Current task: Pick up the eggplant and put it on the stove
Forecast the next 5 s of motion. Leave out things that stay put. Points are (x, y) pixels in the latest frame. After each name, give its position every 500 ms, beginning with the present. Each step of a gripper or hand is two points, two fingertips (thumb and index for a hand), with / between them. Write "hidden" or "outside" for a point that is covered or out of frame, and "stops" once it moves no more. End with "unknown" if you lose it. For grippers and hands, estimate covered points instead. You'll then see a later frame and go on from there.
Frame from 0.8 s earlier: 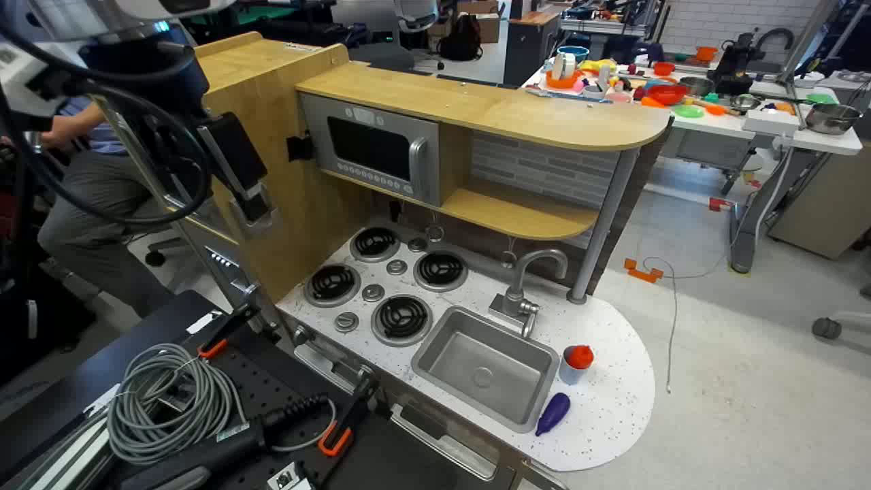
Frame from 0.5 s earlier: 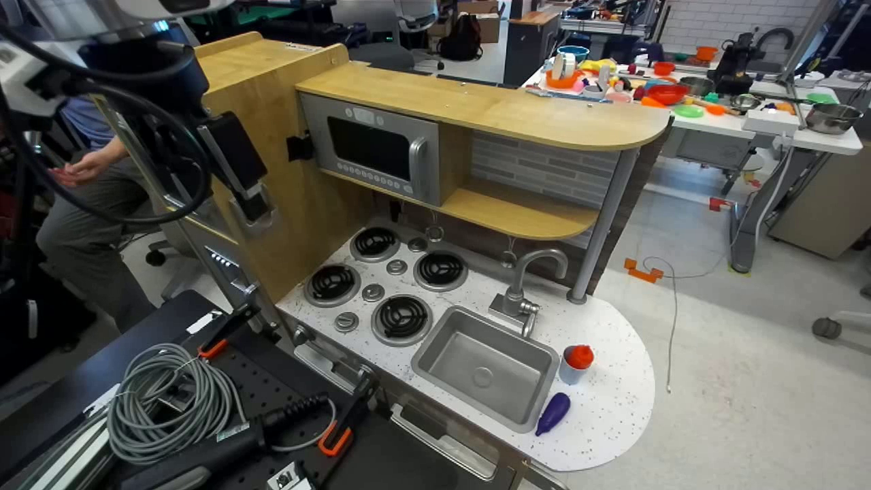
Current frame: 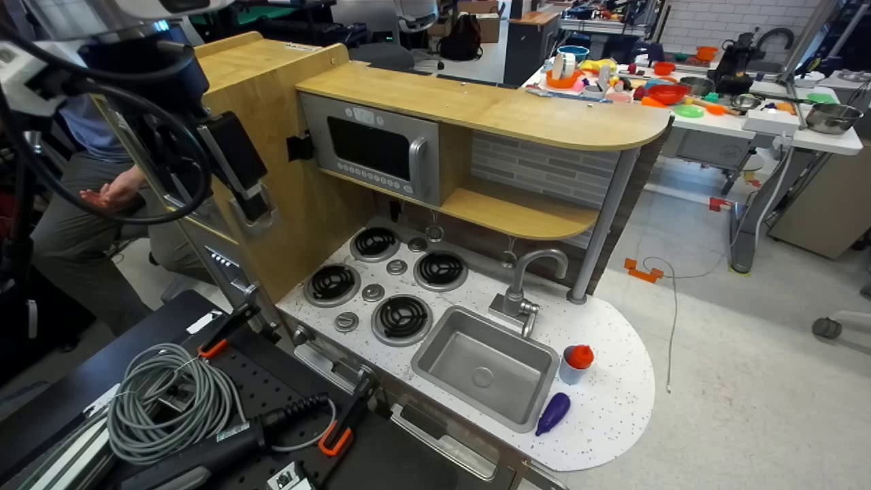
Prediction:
human hand on the right: (101, 188)/(80, 196) (18, 160)/(9, 172) (8, 162)/(3, 175) (6, 168)/(2, 181) (7, 168)/(2, 181) (42, 167)/(35, 181) outside outside outside outside outside
gripper: (258, 215)/(208, 200) (258, 215)/(208, 200) (258, 217)/(208, 201) (319, 239)/(270, 216) (452, 302)/(404, 263) (527, 364)/(480, 319) (565, 418)/(523, 367) (572, 453)/(537, 401) (576, 458)/(542, 410) (576, 436)/(540, 395) (567, 420)/(540, 394)

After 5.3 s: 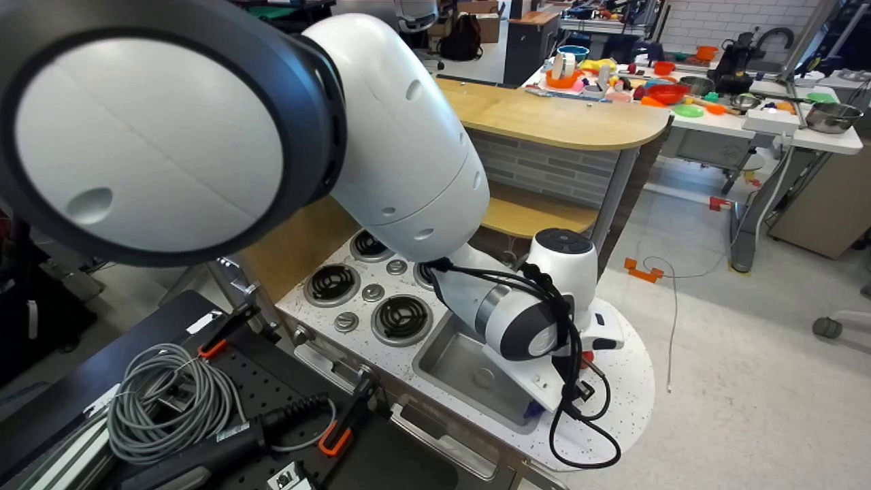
purple toy eggplant: (543, 397) (503, 369) (460, 341) (410, 316) (396, 298) (400, 303) (403, 307) (407, 312) (408, 316) stops
gripper: (559, 407)/(543, 395) (549, 368)/(532, 358) (471, 348)/(455, 340) (421, 317)/(406, 312) (402, 297)/(387, 293) (412, 302)/(398, 300) (415, 302)/(401, 302) (415, 303)/(401, 302) (422, 316)/(407, 315) (433, 315)/(398, 312) (443, 330)/(400, 318)

